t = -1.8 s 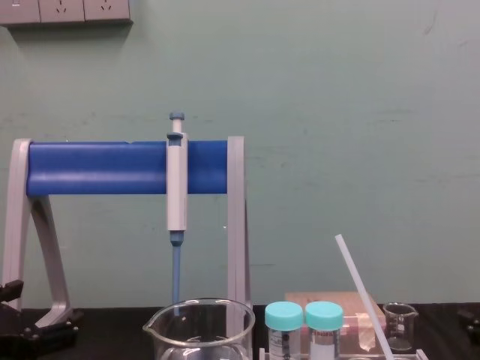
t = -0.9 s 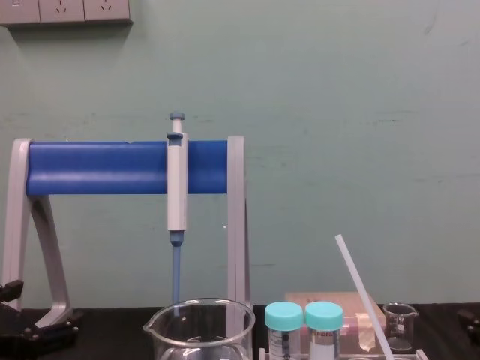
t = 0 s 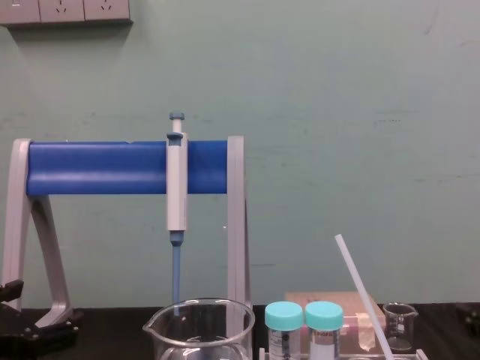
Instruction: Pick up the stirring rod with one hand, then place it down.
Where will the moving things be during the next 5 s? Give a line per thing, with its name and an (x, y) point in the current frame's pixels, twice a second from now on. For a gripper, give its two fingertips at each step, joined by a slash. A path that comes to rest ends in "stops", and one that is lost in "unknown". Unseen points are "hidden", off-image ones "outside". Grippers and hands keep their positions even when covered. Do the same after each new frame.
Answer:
white stirring rod: (379, 332) (379, 332) (379, 332) (379, 332) (379, 332) (379, 332) (380, 332) (381, 320) (382, 301) (388, 258) (400, 180)
right gripper: (460, 313)/(478, 290) (405, 228)/(458, 206) (377, 247)/(428, 226) (349, 266)/(398, 247) (332, 281)/(379, 263) (334, 284)/(376, 267) (342, 280)/(370, 269) (351, 265)/(368, 258) (358, 242)/(373, 238) (369, 197)/(383, 195) (387, 121)/(404, 118)

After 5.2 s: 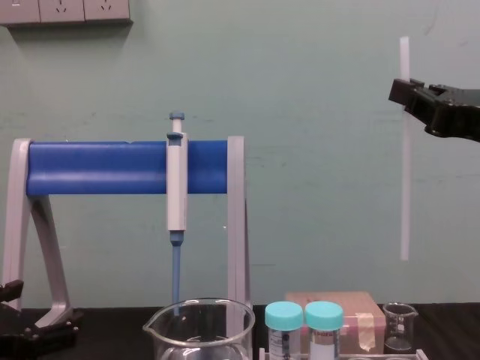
white stirring rod: (405, 148) (405, 151) (404, 157) (402, 160) (400, 163) (401, 161) (401, 167) (401, 199) (400, 230) (395, 252) (386, 268)
right gripper: (395, 90)/(413, 88) (395, 93)/(413, 91) (392, 99)/(410, 97) (389, 102)/(407, 100) (387, 104)/(405, 102) (388, 103)/(406, 101) (388, 108)/(406, 106) (385, 139)/(402, 137) (382, 171)/(398, 168) (376, 192)/(391, 189) (367, 208)/(381, 205)

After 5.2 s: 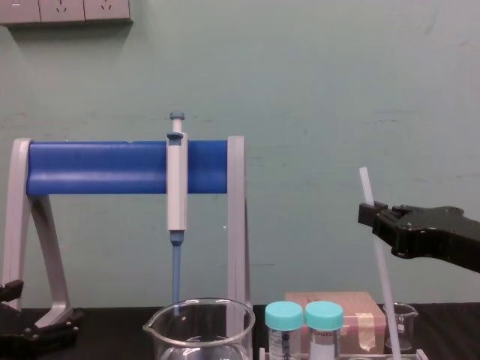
white stirring rod: (383, 274) (380, 291) (381, 303) (383, 310) (385, 320) (386, 327) (379, 331) stops
right gripper: (363, 214)/(377, 211) (359, 232)/(373, 229) (360, 245)/(373, 241) (362, 252)/(375, 249) (362, 262)/(375, 259) (359, 270)/(374, 266) (349, 271)/(376, 262) (372, 258)/(412, 248) (403, 242)/(458, 233) (416, 252)/(476, 243) (416, 254)/(477, 245)

